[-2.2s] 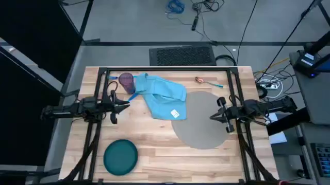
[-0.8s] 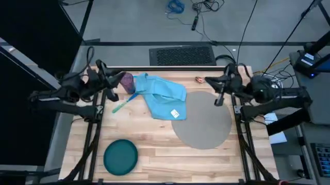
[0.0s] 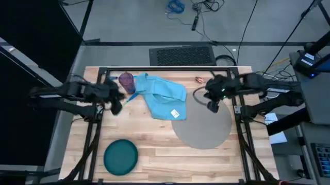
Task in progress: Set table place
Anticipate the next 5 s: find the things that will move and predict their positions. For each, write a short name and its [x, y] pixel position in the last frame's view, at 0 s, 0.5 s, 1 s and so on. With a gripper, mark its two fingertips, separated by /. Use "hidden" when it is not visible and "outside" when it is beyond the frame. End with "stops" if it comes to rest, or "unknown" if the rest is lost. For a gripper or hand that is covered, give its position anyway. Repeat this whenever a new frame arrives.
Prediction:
round gray placemat: [202, 120] [202, 120] [202, 120] [202, 120] [200, 124] [196, 130] [183, 140] [174, 146] [170, 147] stops
left gripper: [124, 99]/[124, 95] [158, 119]/[158, 114] [178, 129]/[176, 124] [178, 131]/[178, 127] [176, 135]/[176, 132] [172, 140]/[172, 138] [160, 150]/[160, 148] [150, 158]/[149, 156] [139, 158]/[137, 155] [126, 157]/[122, 151] [117, 152]/[116, 145]
right gripper: [204, 96]/[205, 91] [195, 108]/[196, 103] [200, 105]/[200, 99] [205, 104]/[205, 99] [206, 104]/[205, 99] [206, 105]/[206, 100] [203, 112]/[203, 107] [194, 126]/[194, 120] [187, 135]/[188, 128] [183, 139]/[186, 131] [175, 141]/[177, 134]

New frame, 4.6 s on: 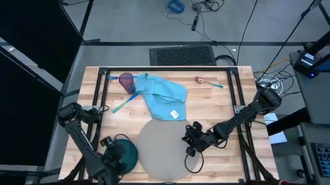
dark teal plate: [121, 157] [121, 157] [121, 157] [121, 157] [121, 157] [121, 157] [121, 157] [121, 157] [122, 156] [128, 154] [145, 149]
left gripper: [123, 157]/[119, 150] [115, 151]/[115, 144] [107, 146]/[112, 138] [104, 148]/[111, 140] [106, 152]/[112, 144] [107, 154]/[113, 147] [108, 154]/[114, 149] [109, 152]/[113, 150] [111, 151]/[113, 149] [117, 148]/[119, 146] [132, 140]/[134, 139]
right gripper: [183, 140]/[186, 132] [173, 142]/[174, 134] [163, 144]/[163, 137] [162, 147]/[162, 140] [162, 148]/[162, 141] [162, 147]/[162, 141] [162, 148]/[162, 141] [162, 148]/[162, 142] [162, 149]/[162, 142] [162, 148]/[162, 141] [169, 146]/[168, 138]

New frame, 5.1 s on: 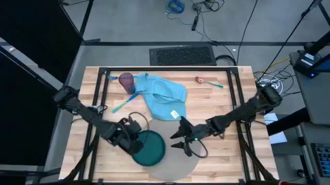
dark teal plate: [148, 148] [162, 148] [168, 160] [170, 162] stops
left gripper: [136, 139]/[138, 137] [152, 135]/[154, 134] [162, 144]/[163, 143] [165, 147]/[166, 145] [165, 147]/[166, 143] [162, 147]/[164, 139] [150, 141]/[150, 135] [138, 136]/[136, 130] [136, 131]/[135, 126] [142, 127]/[143, 121] [148, 123]/[150, 116]
right gripper: [171, 146]/[170, 138] [180, 148]/[179, 139] [181, 148]/[181, 139] [181, 147]/[181, 139] [181, 147]/[181, 139] [183, 148]/[182, 139] [190, 148]/[189, 139] [196, 148]/[196, 138] [195, 140]/[194, 131] [187, 128]/[186, 120] [181, 117]/[180, 110]

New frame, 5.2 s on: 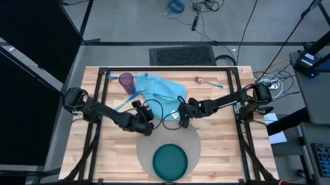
light blue cloth napkin: [162, 97] [162, 97] [162, 97] [162, 97] [163, 96] [165, 93] [165, 93] [165, 93] [165, 93] [165, 93] [172, 99]
left gripper: [150, 121]/[152, 114] [155, 117]/[155, 110] [157, 116]/[156, 110] [157, 116]/[156, 111] [157, 115]/[157, 111] [156, 115]/[156, 109] [156, 115]/[156, 107] [157, 112]/[157, 105] [157, 109]/[156, 106] [158, 107]/[157, 105] [157, 99]/[157, 97]
right gripper: [180, 116]/[179, 109] [180, 114]/[179, 108] [179, 112]/[178, 107] [178, 111]/[177, 108] [179, 110]/[179, 107] [188, 102]/[188, 100] [189, 101]/[189, 99] [189, 101]/[189, 99] [189, 101]/[189, 99] [188, 100]/[188, 98] [189, 93]/[189, 91]

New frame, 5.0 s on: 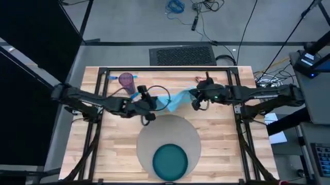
light blue cloth napkin: [172, 100] [164, 113] [163, 115] [165, 113] [166, 110] [166, 110] [167, 110] [167, 110] [167, 108] [170, 106] [170, 99]
left gripper: [157, 99]/[157, 97] [154, 108]/[154, 106] [154, 114]/[154, 112] [156, 112]/[156, 109] [159, 113]/[158, 107] [163, 124]/[163, 117] [165, 127]/[163, 121] [165, 124]/[163, 121] [164, 120]/[163, 118] [159, 112]/[158, 110] [150, 100]/[149, 98]
right gripper: [189, 92]/[189, 90] [188, 99]/[189, 97] [187, 94]/[188, 92] [189, 91]/[190, 89] [193, 89]/[194, 87] [194, 89]/[195, 87] [194, 89]/[195, 87] [194, 89]/[195, 87] [194, 89]/[195, 87] [192, 88]/[192, 86] [189, 81]/[190, 79]

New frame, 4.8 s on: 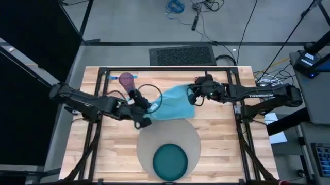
light blue cloth napkin: [172, 105] [168, 90] [164, 99] [168, 117] [168, 118] [166, 114] [164, 115] stops
left gripper: [152, 105]/[151, 103] [146, 91]/[145, 89] [144, 101]/[143, 99] [146, 113]/[146, 111] [147, 109]/[147, 107] [147, 106]/[146, 103] [145, 112]/[144, 110] [143, 120]/[142, 118] [142, 122]/[141, 120] [141, 125]/[141, 119] [139, 123]/[138, 117]
right gripper: [188, 86]/[188, 84] [192, 74]/[192, 72] [195, 86]/[195, 83] [194, 93]/[194, 91] [192, 88]/[193, 86] [189, 89]/[190, 87] [189, 99]/[190, 97] [191, 107]/[191, 104] [190, 109]/[192, 104] [190, 111]/[193, 103] [191, 110]/[194, 102]

